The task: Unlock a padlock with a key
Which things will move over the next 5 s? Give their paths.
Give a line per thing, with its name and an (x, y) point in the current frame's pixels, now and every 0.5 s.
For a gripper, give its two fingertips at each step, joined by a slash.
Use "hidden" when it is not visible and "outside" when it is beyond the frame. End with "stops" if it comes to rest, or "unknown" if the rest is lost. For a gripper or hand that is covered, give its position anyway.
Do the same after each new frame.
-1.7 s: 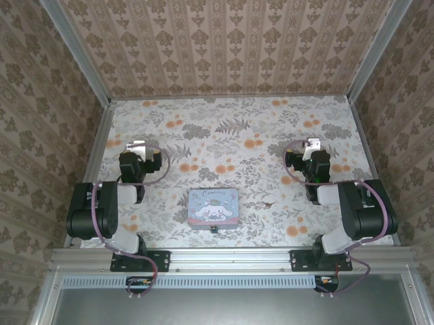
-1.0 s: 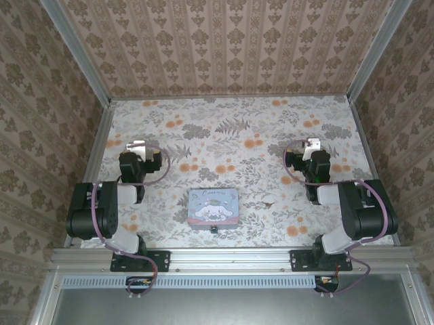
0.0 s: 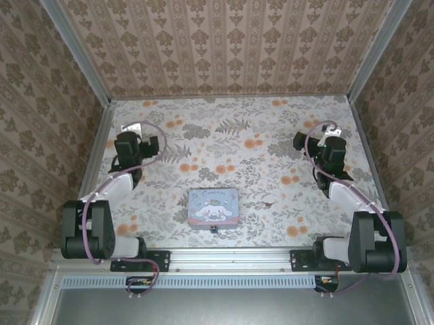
blue cartoon tin box: (214, 209) (214, 209) (214, 209) (214, 207) (219, 192) (225, 171) stops
small dark padlock: (214, 230) (214, 230) (214, 230) (215, 228) (220, 212) (225, 189) stops
robot's left gripper: (126, 137)/(150, 134) (152, 148)/(175, 144) (182, 190)/(198, 187) (188, 203)/(201, 200) (199, 189)/(211, 185) (205, 165)/(218, 161) (199, 163)/(217, 157) (186, 155)/(205, 150) (197, 165)/(217, 160) (206, 168)/(226, 165) (206, 166)/(227, 163)
robot's right gripper: (300, 131)/(322, 137) (265, 154)/(279, 158) (240, 191)/(251, 193) (234, 201)/(243, 203) (237, 182)/(241, 183) (241, 160)/(246, 163) (245, 151)/(261, 161) (260, 148)/(277, 156) (263, 184)/(271, 187) (260, 194)/(269, 196) (258, 206)/(267, 208)

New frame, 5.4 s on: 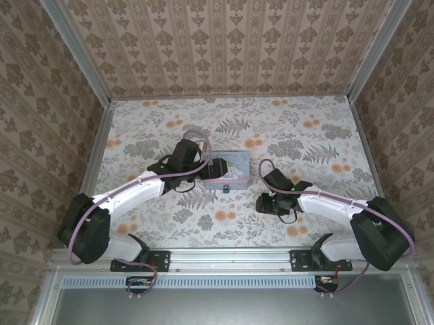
small keys on ring: hidden hidden hidden hidden hidden (245, 182) (237, 165) (234, 157) stops
robot's left gripper: (206, 167)/(226, 163) (205, 167)/(225, 164) (199, 165)/(219, 161) (196, 165)/(216, 160) (198, 165)/(217, 160) (212, 162)/(227, 156) (229, 153)/(235, 148) (234, 147)/(238, 143) (237, 145)/(238, 142) (237, 147)/(238, 145) (238, 146)/(238, 146)
robot's right gripper: (258, 207)/(267, 208) (259, 208)/(267, 208) (262, 208)/(264, 208) (258, 207)/(259, 207) (253, 201)/(254, 201) (246, 177)/(246, 177) (238, 159)/(238, 159) (235, 153)/(236, 153) stops

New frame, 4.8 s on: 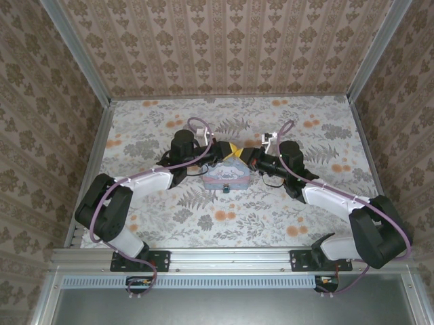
small keys on ring: (235, 156) (235, 156) (234, 147) (232, 139) (232, 135) (230, 134) (230, 134) (229, 134) (228, 134) (228, 136) (227, 140)
robot's left gripper: (238, 146)/(238, 146) (238, 148)/(238, 148) (235, 138)/(235, 138) (233, 127)/(233, 127) (232, 123)/(232, 123) (232, 123)/(232, 123) (231, 122)/(231, 122) (231, 123)/(231, 123) (230, 122)/(230, 122) (230, 122)/(230, 122) (228, 127)/(228, 127)
robot's right gripper: (236, 151)/(236, 152) (248, 147)/(251, 153) (246, 141)/(249, 146) (238, 136)/(240, 139) (236, 132)/(236, 134) (232, 132)/(232, 134) (231, 133)/(231, 134) (230, 131)/(231, 132) (230, 131)/(230, 132) (230, 132)/(230, 132) (231, 136)/(231, 136)

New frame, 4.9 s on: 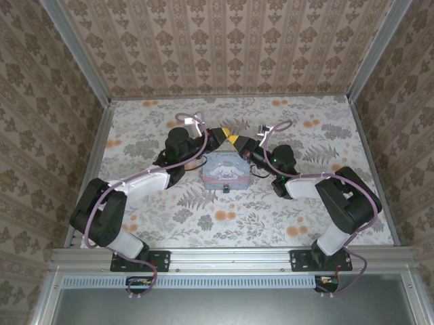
blue cartoon tin box: (227, 171) (227, 171) (227, 171) (227, 171) (227, 170) (227, 168) (228, 166) (231, 163) (233, 160) (233, 159) (234, 157)
small dark padlock: (226, 190) (226, 190) (226, 190) (226, 190) (226, 189) (225, 187) (226, 185) (229, 181) (231, 179) (232, 178) (234, 176)
small keys on ring: (227, 139) (229, 140) (235, 145) (237, 155) (238, 163) (237, 164) (237, 165) (237, 165) (237, 164) (241, 158) (244, 154)
robot's left gripper: (228, 127)/(228, 127) (227, 128)/(228, 127) (208, 131)/(216, 126) (211, 173)/(227, 174) (219, 189)/(236, 193) (221, 187)/(238, 192) (223, 184)/(239, 190) (228, 180)/(244, 186) (232, 177)/(248, 183) (234, 176)/(249, 181) (235, 175)/(251, 180)
robot's right gripper: (231, 136)/(231, 136) (232, 135)/(232, 135) (236, 141)/(236, 142) (239, 153)/(239, 153) (240, 160)/(241, 161) (239, 163)/(239, 163) (238, 161)/(239, 161) (239, 161)/(239, 161) (239, 160)/(240, 160) (243, 153)/(243, 153) (247, 151)/(247, 152)

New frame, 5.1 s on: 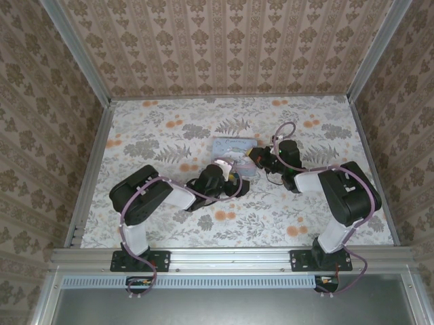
robot's left gripper: (236, 174)/(251, 179) (238, 173)/(252, 175) (239, 171)/(250, 170) (235, 170)/(246, 167) (233, 172)/(243, 167) (223, 170)/(236, 167) (229, 170)/(244, 171) (230, 168)/(245, 170) (233, 166)/(248, 169) (235, 167)/(248, 168) (235, 165)/(246, 163)

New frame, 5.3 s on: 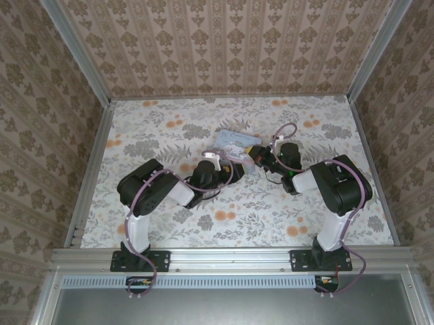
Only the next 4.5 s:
small keys on ring: (243, 152) (243, 152) (243, 152) (243, 152) (243, 152) (244, 154) (245, 156) (250, 170) (250, 188) (246, 194)
robot's left gripper: (235, 166)/(246, 164) (236, 169)/(246, 167) (236, 168)/(244, 166) (236, 168)/(244, 165) (236, 168)/(241, 166) (237, 166)/(238, 166) (236, 166)/(236, 166) (237, 168)/(238, 168) stops
robot's right gripper: (246, 149)/(246, 149) (246, 149)/(246, 149) (246, 149)/(246, 149) (246, 149)/(246, 149) (246, 149)/(246, 149) (246, 149)/(246, 149) (247, 152)/(247, 152) (254, 168)/(254, 168) (251, 189)/(251, 189) (247, 190)/(247, 191)

